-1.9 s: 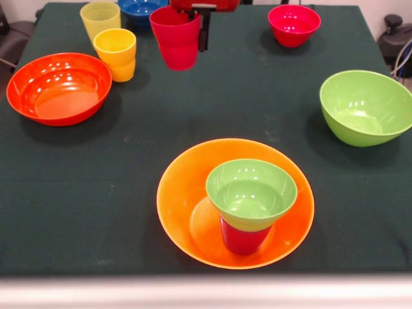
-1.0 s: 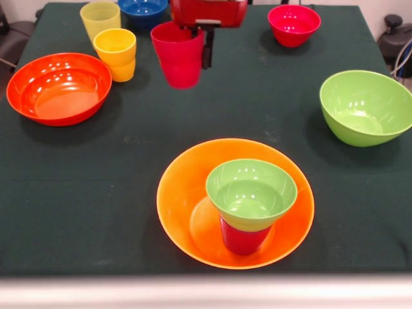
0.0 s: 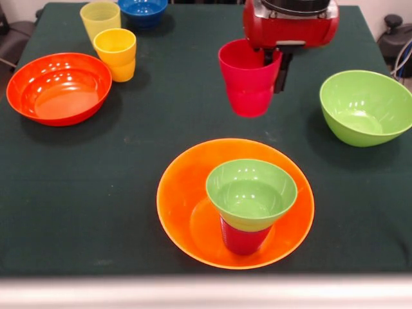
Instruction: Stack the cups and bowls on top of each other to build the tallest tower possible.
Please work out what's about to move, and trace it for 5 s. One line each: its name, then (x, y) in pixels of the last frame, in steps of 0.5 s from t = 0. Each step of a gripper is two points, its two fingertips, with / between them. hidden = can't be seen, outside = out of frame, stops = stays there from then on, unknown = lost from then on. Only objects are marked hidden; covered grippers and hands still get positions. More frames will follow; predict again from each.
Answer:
pink plastic cup: (250, 77) (255, 109) (255, 134) (251, 149) (249, 162) (248, 166) (244, 172) (248, 176) (253, 177) stops
gripper: (277, 93)/(277, 93) (291, 128)/(291, 128) (284, 155)/(284, 155) (280, 166)/(280, 166) (276, 179)/(276, 179) (274, 182)/(274, 182) (274, 182)/(274, 182) (291, 180)/(259, 179) (292, 179)/(259, 178) (292, 179)/(259, 178) (301, 142)/(266, 142)

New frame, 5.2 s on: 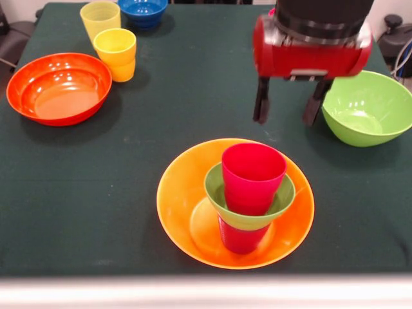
large green bowl: (367, 108) (367, 108) (367, 108) (367, 108) (367, 108) (367, 108) (368, 108) (374, 109) (381, 111) stops
gripper: (309, 120)/(273, 119) (329, 100)/(293, 101) (347, 99)/(317, 101) (344, 87)/(319, 89) (316, 102)/(292, 103) (307, 109)/(285, 110) (313, 104)/(290, 105) (319, 103)/(296, 103) (332, 98)/(308, 99) (338, 81)/(315, 81) (346, 69)/(322, 68)

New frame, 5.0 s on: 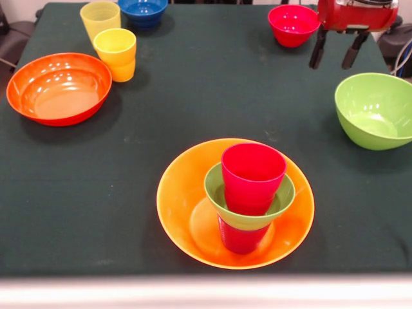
large green bowl: (382, 111) (382, 111) (381, 112) (376, 115) (383, 119) (394, 118) (405, 102) (404, 63) (387, 40) (373, 45) (352, 41)
gripper: (347, 70)/(323, 69) (345, 93)/(321, 92) (337, 108)/(314, 108) (342, 114)/(319, 114) (348, 118)/(332, 119) (353, 116)/(352, 116) (372, 97)/(372, 97) (352, 41)/(352, 41) (335, 34)/(335, 34) (315, 48)/(315, 48) (285, 45)/(285, 45)

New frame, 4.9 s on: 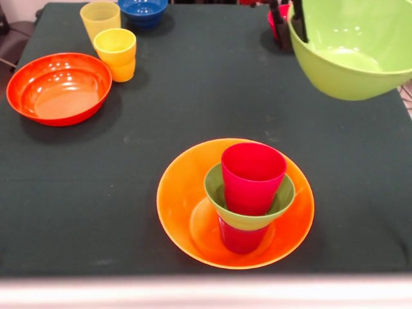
large green bowl: (357, 40) (335, 44) (317, 75) (276, 101) (239, 94) (257, 93) (283, 92) (285, 102) (288, 106) (292, 108) (285, 116)
gripper: (296, 45)/(296, 45) (268, 51)/(268, 51) (244, 96)/(244, 96) (209, 122)/(209, 122) (177, 112)/(177, 112) (188, 112)/(188, 112) (219, 113)/(219, 113) (221, 123)/(221, 123) (225, 127)/(225, 127) (230, 129)/(230, 129) (222, 136)/(222, 136)

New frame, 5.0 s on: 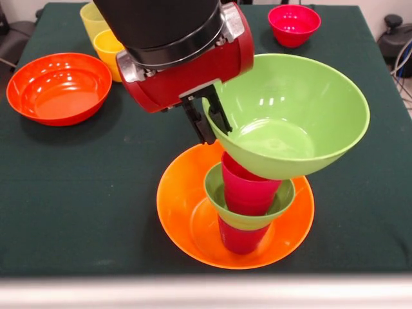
pink plastic cup: (253, 178) (253, 178) (253, 178) (253, 178) (253, 178) (251, 178) (247, 178) stops
large green bowl: (285, 116) (270, 123) (266, 125) (266, 124) (262, 124) (248, 125) (194, 142) (107, 162) stops
gripper: (222, 136)/(222, 136) (205, 142)/(205, 142) (203, 143)/(203, 143) (202, 142)/(202, 142) (199, 142)/(199, 142) (181, 141)/(181, 141) (190, 133)/(151, 148) (191, 133)/(151, 148) (193, 133)/(154, 148) (189, 135)/(150, 149) (140, 157)/(103, 167)

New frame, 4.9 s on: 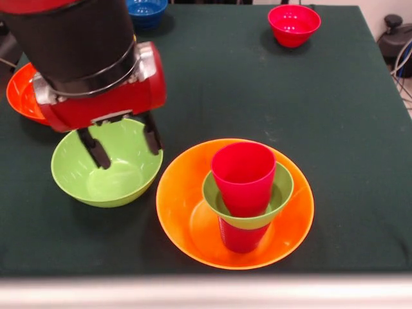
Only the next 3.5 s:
gripper: (154, 153)/(116, 163) (111, 170)/(74, 180) (115, 198)/(80, 209) (129, 214)/(98, 225) (140, 217)/(110, 231) (125, 215)/(90, 229) (100, 207)/(60, 212) (91, 196)/(58, 189)

